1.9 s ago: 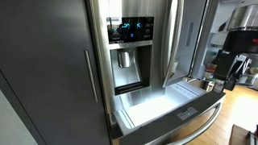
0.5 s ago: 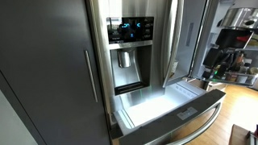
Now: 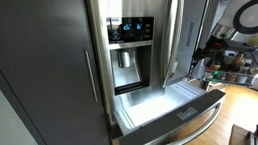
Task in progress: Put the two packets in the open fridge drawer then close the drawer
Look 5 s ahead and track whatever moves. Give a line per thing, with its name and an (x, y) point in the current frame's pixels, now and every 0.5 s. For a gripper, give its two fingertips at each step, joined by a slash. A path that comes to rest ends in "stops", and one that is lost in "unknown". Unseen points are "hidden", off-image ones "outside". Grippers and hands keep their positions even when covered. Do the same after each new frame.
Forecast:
gripper: (207, 66)/(194, 66) (205, 66)/(192, 65) (205, 68)/(193, 67) (208, 70)/(196, 70) (198, 72)/(188, 72) (193, 72)/(183, 72) (190, 72)/(180, 71) (183, 74)/(174, 71) (178, 75)/(170, 72) (175, 77)/(167, 74) (170, 76)/(162, 73)

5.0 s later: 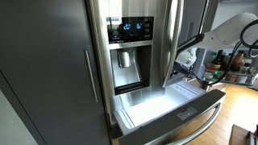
yellow and brown packet: (171, 75) hidden hidden hidden hidden hidden (168, 82) stops
gripper: (170, 76)/(162, 73) (169, 76)/(161, 73) (167, 76)/(161, 74) (165, 75)/(162, 74) (164, 75)/(162, 74) (163, 73)/(162, 73) (168, 71)/(166, 70) (169, 72)/(169, 72) (172, 74)/(167, 72) (172, 76)/(163, 73) (166, 76)/(159, 73)

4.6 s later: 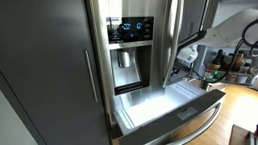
dark brown packet: hidden hidden hidden hidden hidden hidden hidden hidden (175, 72) (181, 97) (182, 102)
gripper: (171, 76)/(163, 73) (166, 76)/(158, 73) (162, 75)/(157, 73) (159, 73)/(158, 73) (159, 72)/(158, 72) (157, 70)/(157, 70) (157, 66)/(156, 66) (161, 66)/(161, 66) (179, 70)/(178, 70) (187, 73)/(182, 72) (186, 71)/(177, 70)

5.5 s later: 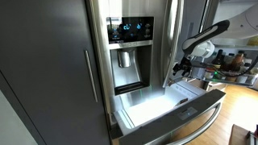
gripper: (182, 76)/(174, 75) (177, 78)/(170, 77) (171, 78)/(169, 78) (169, 78)/(169, 78) (168, 75)/(168, 75) (170, 70)/(169, 70) (175, 75)/(170, 74) (175, 78)/(168, 78) (171, 79)/(167, 79) (169, 78)/(168, 78) (171, 76)/(170, 76)

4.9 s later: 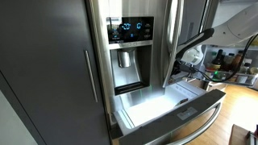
yellow and brown packet: (171, 81) (177, 80) (178, 85) (175, 100) (174, 104) stops
gripper: (169, 77)/(168, 77) (178, 77)/(177, 77) (180, 79)/(177, 78) (187, 83)/(177, 79) (194, 88)/(182, 84) (201, 92)/(188, 90) (203, 95)/(190, 94) (214, 101)/(204, 105) (211, 100)/(203, 105) (211, 100)/(203, 105) (219, 107)/(210, 110)

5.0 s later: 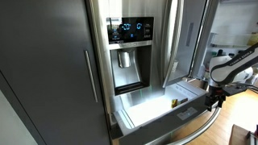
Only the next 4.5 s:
dark brown packet: (182, 102) (182, 102) (178, 99) (173, 95) hidden hidden hidden hidden hidden hidden
yellow and brown packet: (174, 104) (174, 103) (170, 100) (165, 97) hidden hidden hidden hidden hidden hidden
stainless steel fridge drawer: (169, 114) (169, 114) (165, 112) (160, 110) (157, 108) (154, 107) (153, 107) stops
gripper: (219, 107)/(210, 110) (218, 108)/(209, 111) (213, 104)/(204, 107) (206, 97)/(197, 100) (200, 95)/(190, 97) (196, 93)/(186, 94) (191, 90)/(182, 92) (191, 91)/(182, 93) (198, 86)/(189, 88) (208, 75)/(197, 78)

